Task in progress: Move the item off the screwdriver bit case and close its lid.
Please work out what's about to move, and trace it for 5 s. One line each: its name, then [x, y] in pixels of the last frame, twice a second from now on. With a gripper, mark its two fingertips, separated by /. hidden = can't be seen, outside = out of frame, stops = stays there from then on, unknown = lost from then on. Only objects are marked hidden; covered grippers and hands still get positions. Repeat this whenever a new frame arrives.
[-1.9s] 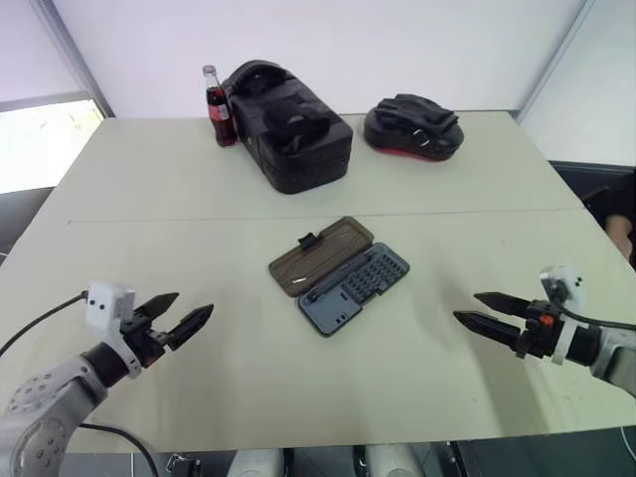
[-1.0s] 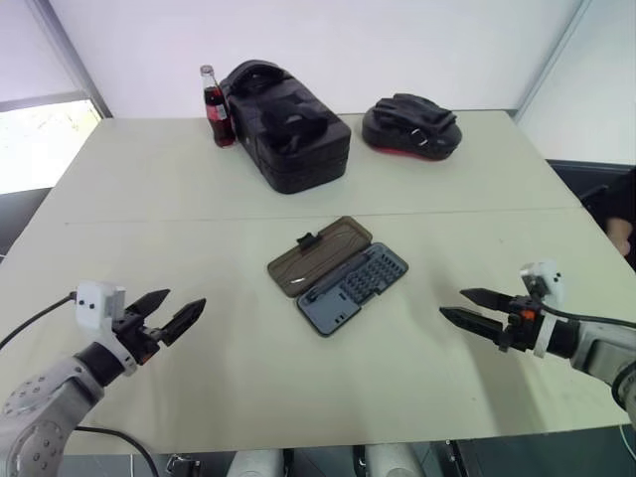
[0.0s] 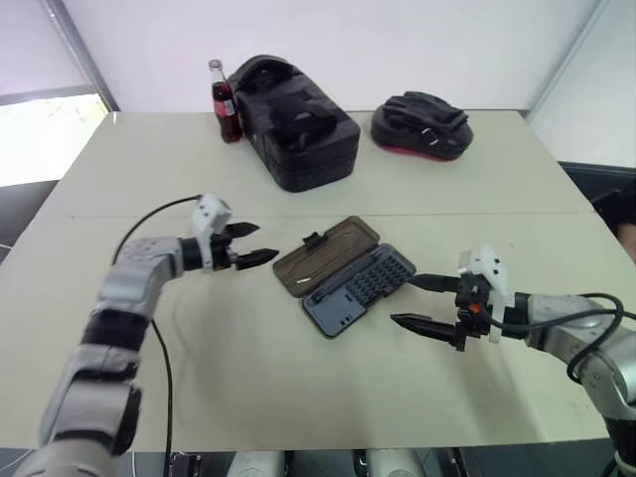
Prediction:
screwdriver bit case with translucent brown lid: [340, 275] [340, 275] [337, 288] [335, 299] [333, 323] [340, 323] [346, 323] stops
left gripper: [260, 228]/[280, 251] [292, 234]/[305, 261] [297, 252]/[301, 254] [298, 258]/[301, 261] [305, 269]/[308, 272] [311, 270]/[314, 273] [317, 270]/[320, 273] [316, 264]/[320, 272] [307, 248]/[315, 265] [309, 236]/[317, 263] [316, 263]/[316, 280]
right gripper: [405, 280]/[390, 316] [411, 279]/[389, 313] [418, 272]/[396, 306] [423, 274]/[400, 308] [429, 295]/[412, 335] [430, 295]/[413, 336] [430, 295]/[413, 337] [429, 292]/[413, 333] [425, 283]/[409, 322] [420, 274]/[405, 313] [429, 281]/[410, 322]

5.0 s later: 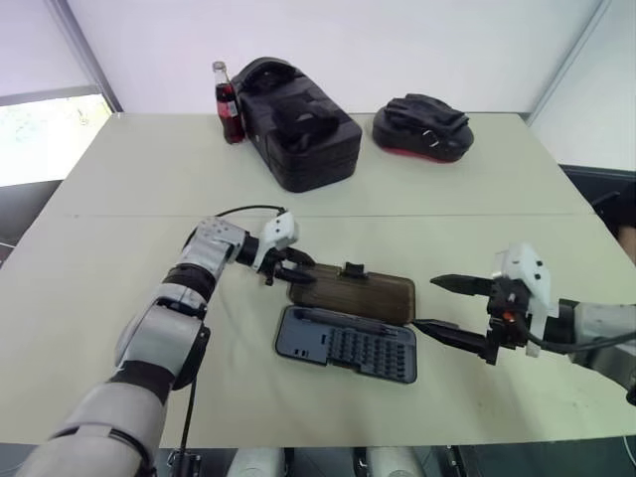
left gripper: [316, 263]/[316, 280] [313, 268]/[314, 271] [311, 273]/[312, 278] [314, 259]/[314, 285] [309, 302]/[308, 313] [313, 345]/[312, 349] [320, 346]/[319, 350] [323, 342]/[322, 346] stops
right gripper: [429, 281]/[410, 322] [429, 281]/[410, 322] [424, 278]/[406, 319] [424, 280]/[406, 319] [427, 273]/[409, 313] [423, 259]/[405, 298] [402, 253]/[389, 288] [394, 250]/[382, 285] [385, 265]/[381, 284] [380, 276]/[378, 285] [379, 276]/[378, 284]

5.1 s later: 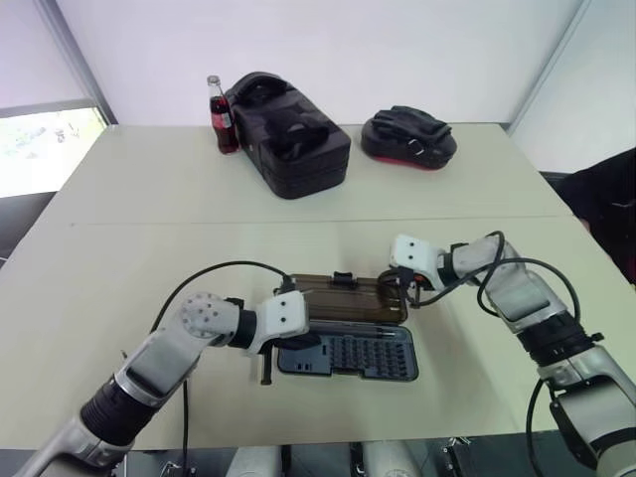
left gripper: [322, 339]/[321, 343] [317, 342]/[316, 346] [329, 305]/[328, 309] [303, 342]/[302, 346] [310, 352]/[309, 356] [314, 351]/[313, 355] [317, 343]/[316, 347] stops
right gripper: [379, 276]/[378, 284] [378, 278]/[377, 285] [378, 277]/[377, 284] [380, 275]/[379, 282] [381, 274]/[381, 280] [387, 268]/[387, 272] [399, 262]/[396, 267] [396, 255]/[394, 262] [403, 255]/[396, 280] [399, 259]/[396, 278] [397, 264]/[395, 276]

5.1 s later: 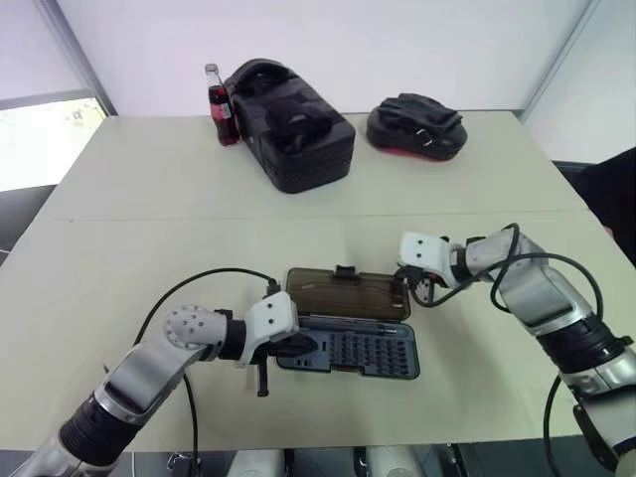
screwdriver bit case with translucent brown lid: [348, 323] [349, 320] [350, 318] [351, 316] [351, 318] [353, 321] [357, 337] [358, 347] [358, 346] [358, 344] [357, 337]
left gripper: [318, 344]/[317, 348] [304, 319]/[304, 323] [287, 288]/[288, 292] [270, 257]/[272, 260] [301, 273]/[302, 276] [311, 268]/[312, 271] [318, 301]/[317, 305] [329, 321]/[328, 325] [344, 310]/[342, 313] [358, 301]/[356, 304] [366, 306]/[364, 309]
right gripper: [396, 265]/[395, 276] [399, 263]/[396, 272] [400, 263]/[398, 269] [401, 262]/[400, 267] [403, 255]/[396, 282] [418, 238]/[406, 278] [433, 232]/[419, 268] [417, 270]/[405, 297] [385, 332]/[379, 346] [357, 377]/[355, 381] [346, 360]/[345, 365]

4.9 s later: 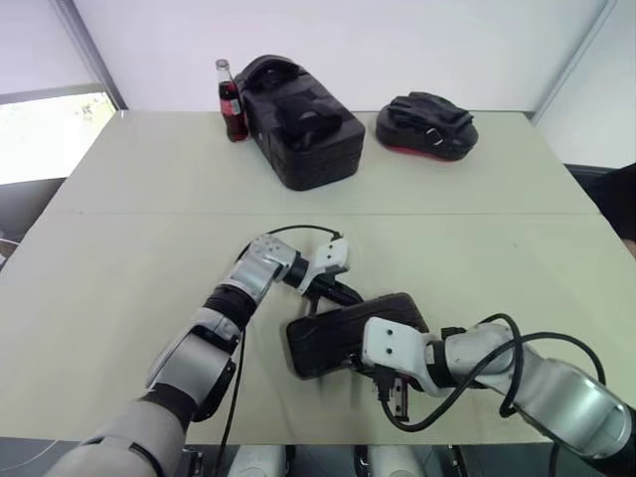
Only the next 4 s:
screwdriver bit case with translucent brown lid: [358, 335] [356, 348] [352, 351] [351, 351] [354, 352] [358, 353] [357, 352] [357, 351] [363, 351]
left gripper: [365, 302]/[363, 306] [373, 320]/[370, 323] [368, 322]/[365, 325] [364, 321]/[361, 324] [369, 322]/[366, 325] [375, 323]/[372, 326] [378, 321]/[375, 324] [377, 321]/[374, 324] [385, 322]/[382, 325]
right gripper: [346, 358]/[345, 363] [348, 370]/[347, 376] [341, 375]/[340, 381] [338, 374]/[337, 380] [342, 376]/[341, 382] [347, 378]/[346, 384] [345, 375]/[344, 381] [349, 372]/[348, 378] [364, 373]/[363, 379]

